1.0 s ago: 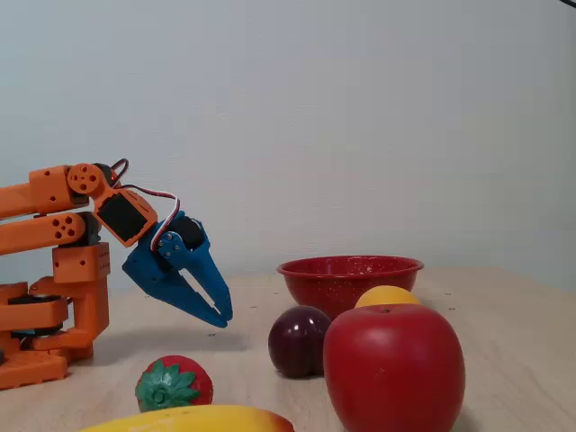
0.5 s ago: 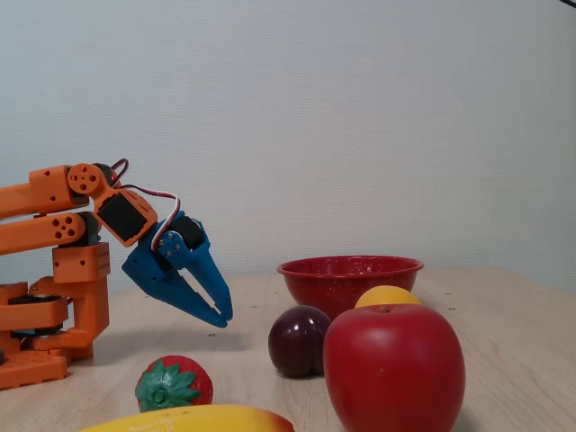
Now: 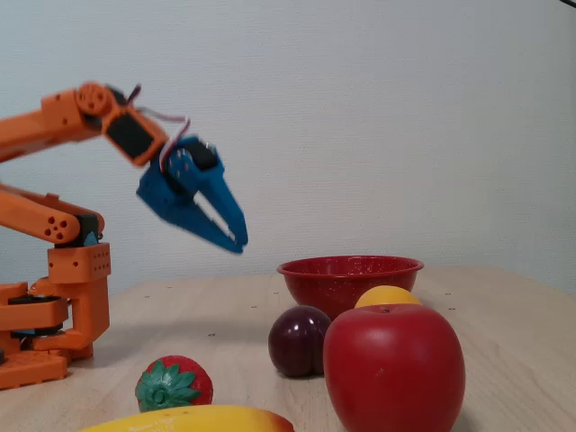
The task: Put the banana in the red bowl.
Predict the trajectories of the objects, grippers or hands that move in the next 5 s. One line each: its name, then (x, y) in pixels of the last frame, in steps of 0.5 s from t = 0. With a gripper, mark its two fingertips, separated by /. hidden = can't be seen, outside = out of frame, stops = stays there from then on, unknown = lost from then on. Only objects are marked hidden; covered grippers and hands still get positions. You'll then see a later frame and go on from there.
yellow banana: (176, 425) (176, 425) (176, 425) (176, 425) (176, 425) (170, 424) (151, 402) (193, 287) (311, 118) (322, 127) (336, 205)
blue gripper: (240, 251)/(245, 242) (250, 211)/(256, 200) (156, 291)/(183, 291) (62, 371)/(110, 382) (67, 417)/(125, 422) (78, 430)/(131, 430) (85, 420)/(123, 430) (159, 325)/(198, 332) (301, 162)/(346, 129) (298, 156)/(333, 118) (304, 221)/(344, 195)

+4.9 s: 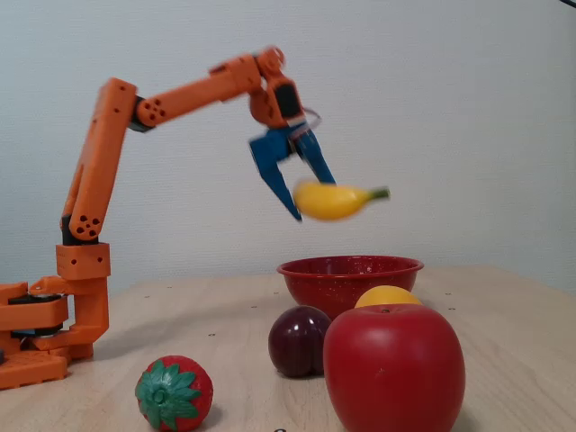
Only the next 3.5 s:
yellow banana: (333, 201) (346, 224) (360, 248) (365, 253) (369, 253) (371, 252) (367, 252) (363, 253)
blue gripper: (301, 220)/(339, 193) (318, 225)/(361, 200) (336, 230)/(383, 206) (291, 164)/(315, 148) (231, 148)/(235, 139) (198, 218)/(202, 208) (211, 262)/(215, 252) (224, 306)/(228, 297)

